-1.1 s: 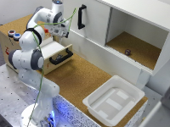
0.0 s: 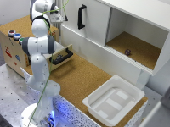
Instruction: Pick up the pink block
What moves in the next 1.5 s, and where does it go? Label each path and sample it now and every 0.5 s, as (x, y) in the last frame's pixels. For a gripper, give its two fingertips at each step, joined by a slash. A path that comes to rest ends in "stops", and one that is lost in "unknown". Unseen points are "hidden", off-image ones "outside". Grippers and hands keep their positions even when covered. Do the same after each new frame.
gripper: (53, 23)/(44, 24) (51, 22)/(42, 23) (52, 25)/(44, 26) (52, 26)/(44, 27)

